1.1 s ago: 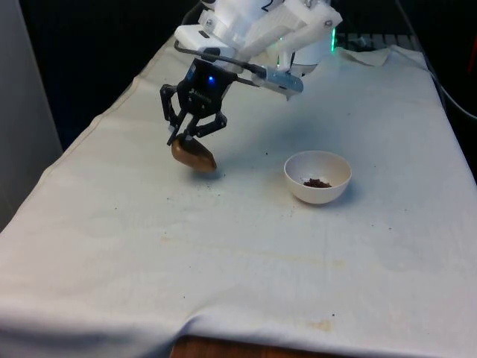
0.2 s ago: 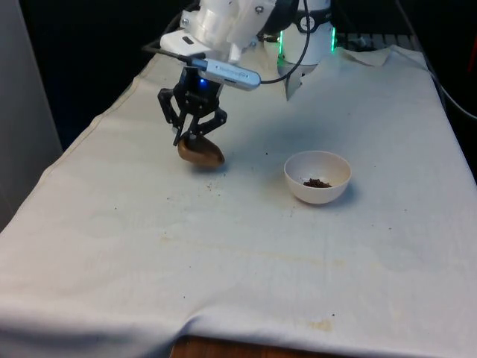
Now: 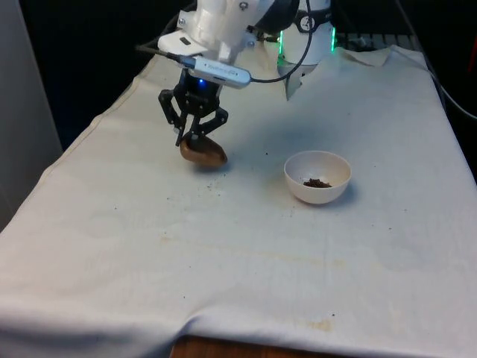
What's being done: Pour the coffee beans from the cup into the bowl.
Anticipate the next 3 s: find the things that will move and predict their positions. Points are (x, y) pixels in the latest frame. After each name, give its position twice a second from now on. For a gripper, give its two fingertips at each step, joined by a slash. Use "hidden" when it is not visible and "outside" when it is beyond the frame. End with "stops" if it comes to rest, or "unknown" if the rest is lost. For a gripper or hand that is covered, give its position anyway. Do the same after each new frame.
small wooden cup: (203, 151) (206, 151) (203, 153) (198, 159) stops
robot gripper: (177, 145)/(189, 145) (180, 148)/(192, 146) (177, 151)/(188, 151) (172, 154)/(186, 156) (157, 147)/(201, 150) (156, 131)/(203, 134) (157, 115)/(206, 116)

